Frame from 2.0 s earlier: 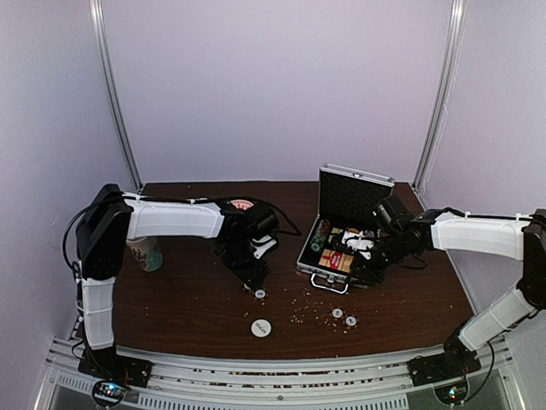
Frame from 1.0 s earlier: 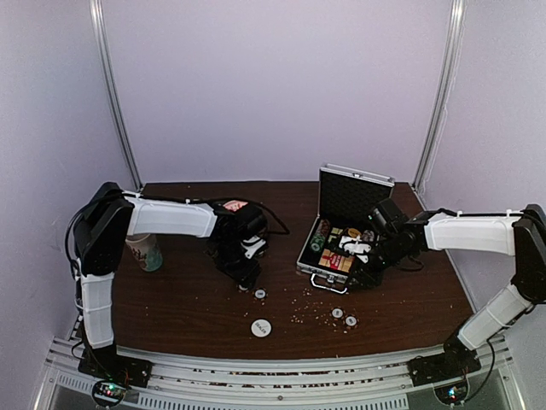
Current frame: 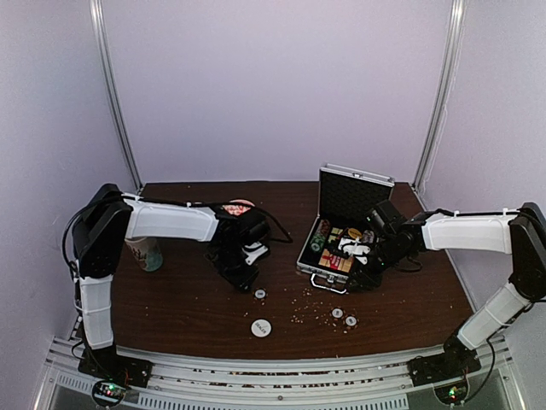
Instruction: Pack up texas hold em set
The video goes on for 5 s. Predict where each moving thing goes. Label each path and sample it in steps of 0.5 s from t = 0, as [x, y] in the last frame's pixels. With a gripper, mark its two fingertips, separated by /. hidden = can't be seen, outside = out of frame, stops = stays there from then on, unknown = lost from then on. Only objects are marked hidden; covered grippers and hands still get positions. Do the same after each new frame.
robot's left gripper: [238, 283]/[247, 290] [251, 281]/[260, 289] [254, 288]/[262, 296] [258, 289]/[267, 296] [258, 288]/[266, 296] [255, 289]/[265, 298] [246, 262]/[263, 276] [202, 240]/[219, 249] [195, 234]/[212, 241] stops
robot's right gripper: [345, 288]/[350, 274] [345, 288]/[350, 274] [345, 288]/[350, 275] [345, 289]/[350, 275] [345, 289]/[350, 275] [345, 289]/[350, 276] [334, 283]/[338, 268] [278, 291]/[279, 273] [270, 302]/[271, 285] [263, 305]/[263, 288] [260, 303]/[261, 287]

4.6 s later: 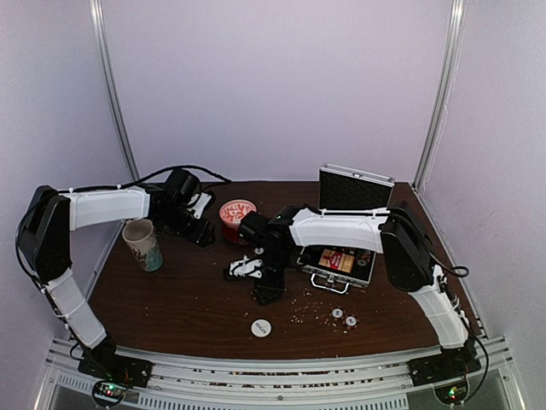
robot's right gripper: [262, 305]/[263, 288] [260, 302]/[261, 288] [261, 301]/[262, 290] [295, 276]/[297, 263] [285, 286]/[286, 274] [270, 297]/[271, 285] [265, 304]/[266, 293] [262, 306]/[263, 290] [261, 305]/[263, 293] [262, 306]/[264, 295] [295, 287]/[297, 275]

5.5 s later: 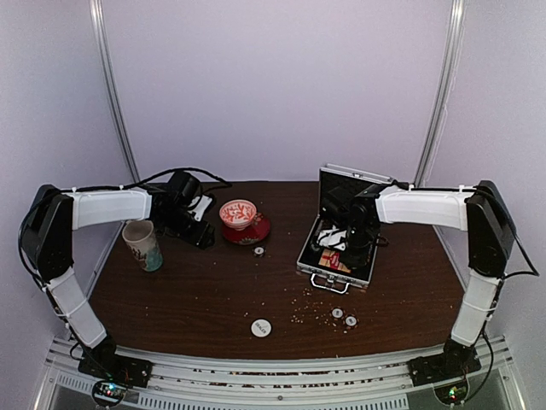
robot's right gripper: [351, 267]/[354, 255] [360, 265]/[363, 253] [360, 269]/[364, 251] [357, 266]/[363, 246] [338, 263]/[343, 246] [349, 321]/[349, 301] [352, 332]/[351, 312] [352, 328]/[351, 315] [343, 320]/[343, 306] [340, 320]/[339, 307] [339, 321]/[339, 308]

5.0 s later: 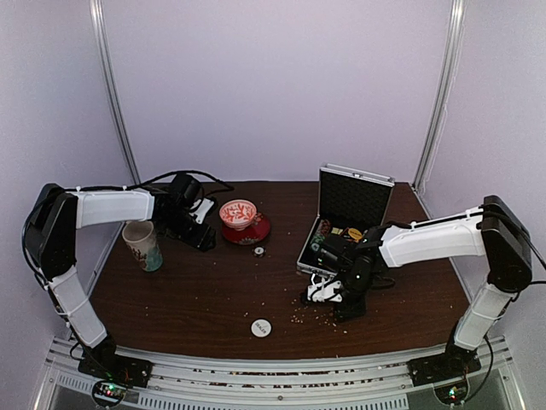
robot's right gripper: [339, 321]/[339, 308] [338, 323]/[338, 305] [336, 321]/[337, 303] [336, 319]/[337, 303] [336, 319]/[337, 306] [335, 312]/[336, 299] [352, 277]/[356, 264] [357, 267]/[362, 255] [358, 271]/[364, 254] [360, 269]/[366, 252] [357, 263]/[364, 247]

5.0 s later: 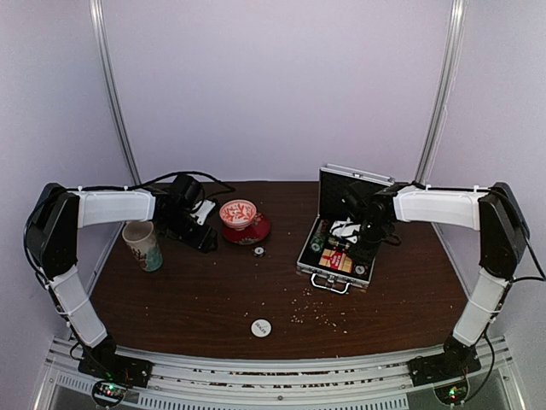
robot's left gripper: [200, 241]/[216, 248] [229, 245]/[243, 254] [243, 248]/[260, 256] [247, 250]/[263, 258] [250, 250]/[264, 257] [255, 250]/[264, 255] [274, 249]/[284, 255] [333, 250]/[339, 261] [351, 258]/[356, 268] [356, 261]/[361, 270] [357, 260]/[364, 273]
robot's right gripper: [356, 263]/[363, 247] [354, 263]/[362, 248] [357, 268]/[366, 253] [356, 265]/[364, 251] [355, 266]/[364, 251] [355, 267]/[363, 253] [363, 260]/[372, 247] [378, 241]/[390, 232] stops

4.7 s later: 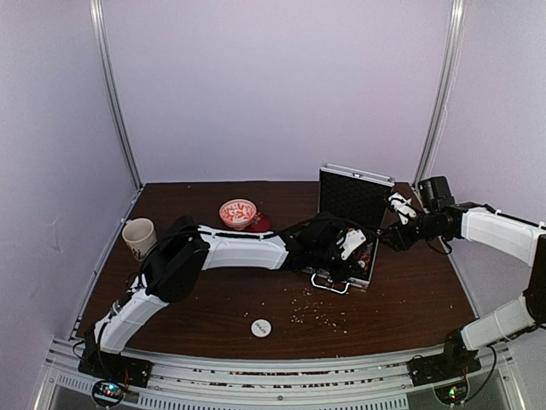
robot's left gripper: [356, 263]/[362, 272] [358, 258]/[366, 272] [342, 250]/[352, 266] [267, 298]/[276, 316] [252, 309]/[262, 329] [255, 312]/[266, 334] [255, 318]/[265, 339] [256, 318]/[263, 335] [261, 319]/[267, 333] [314, 262]/[322, 275] [327, 246]/[336, 256]
robot's right gripper: [380, 239]/[392, 230] [379, 242]/[391, 233] [378, 242]/[390, 233] [377, 246]/[388, 236] [377, 246]/[388, 236] [376, 248]/[387, 237] stops

